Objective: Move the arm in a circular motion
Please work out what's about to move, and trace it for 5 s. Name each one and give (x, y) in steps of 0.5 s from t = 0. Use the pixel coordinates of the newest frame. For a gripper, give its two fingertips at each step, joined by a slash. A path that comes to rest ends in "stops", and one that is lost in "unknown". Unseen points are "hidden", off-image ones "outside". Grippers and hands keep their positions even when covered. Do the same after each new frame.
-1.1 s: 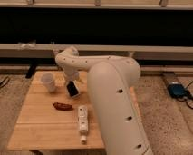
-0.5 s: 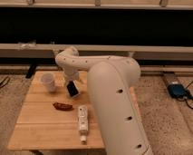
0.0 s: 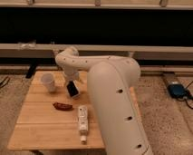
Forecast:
robot's right gripper: (81, 85)/(64, 90) (81, 85)/(64, 90) (81, 85)/(64, 90) (86, 83)/(68, 87) (92, 78)/(73, 81) (92, 66)/(73, 71) (79, 60)/(61, 67) (63, 62)/(46, 73) (49, 74)/(34, 90) (49, 88)/(35, 105) (62, 97)/(46, 113)

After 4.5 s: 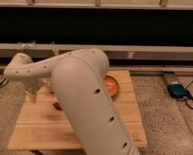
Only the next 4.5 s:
robot's right gripper: (49, 88)/(35, 105) (62, 97)/(46, 113) (77, 105)/(58, 117) (98, 110)/(78, 115) (114, 103)/(94, 105) (121, 87)/(102, 89) (116, 72)/(96, 75) (99, 60)/(81, 67) (83, 52)/(66, 61) (71, 54)/(55, 65)

